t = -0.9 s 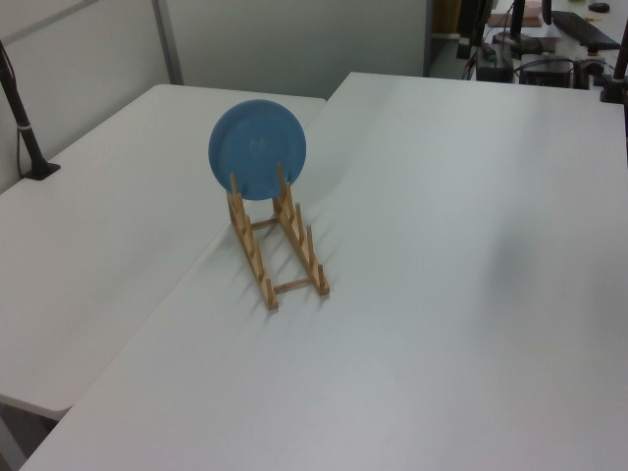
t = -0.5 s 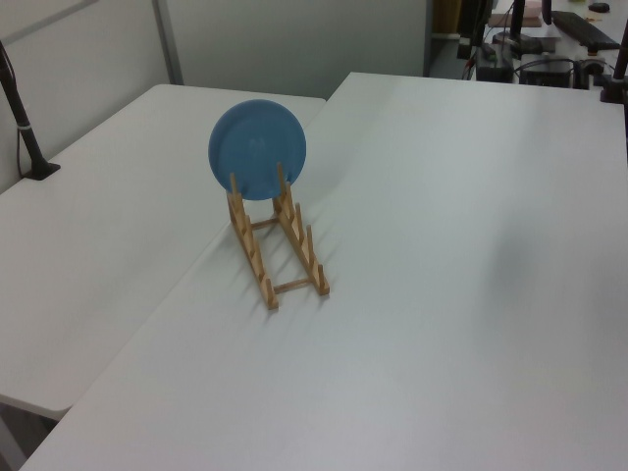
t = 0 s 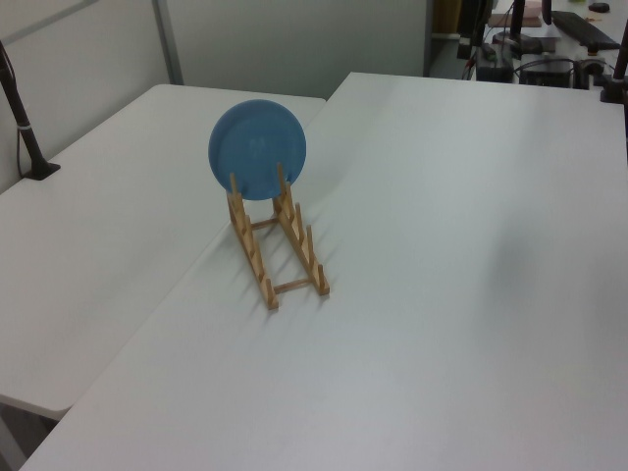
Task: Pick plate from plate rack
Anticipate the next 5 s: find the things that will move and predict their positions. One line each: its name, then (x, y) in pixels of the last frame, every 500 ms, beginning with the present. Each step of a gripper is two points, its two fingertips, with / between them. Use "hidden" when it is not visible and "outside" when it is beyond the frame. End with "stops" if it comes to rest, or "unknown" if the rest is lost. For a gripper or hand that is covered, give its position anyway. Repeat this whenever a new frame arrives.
blue plate: (257, 149) (257, 149) (257, 149) (257, 149) (257, 149) (257, 149) (257, 149) (257, 149) (253, 152) (238, 137) (255, 92)
gripper: (474, 47)/(462, 58) (474, 46)/(462, 58) (473, 47)/(465, 59) (468, 49)/(470, 63) (414, 34)/(411, 54) (360, 49)/(342, 61) (317, 86)/(296, 95) (295, 106)/(275, 117) (284, 119)/(273, 126) (278, 118)/(275, 119) (287, 69)/(285, 70)

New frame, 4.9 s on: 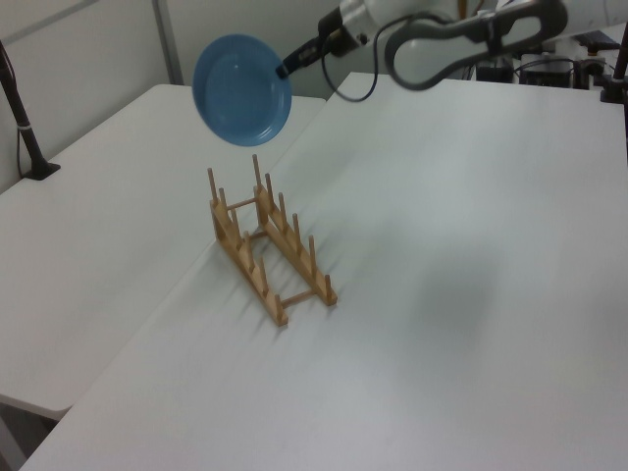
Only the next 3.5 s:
blue plate: (241, 90) (341, 99) (424, 134) (449, 184) (452, 206) (454, 211) stops
gripper: (281, 72)/(279, 73) (348, 61)/(347, 62) (442, 100)/(442, 101) (447, 166)/(447, 167) (456, 176)/(456, 181) (454, 139)/(447, 154) (489, 65)/(475, 77) (484, 49)/(472, 64)

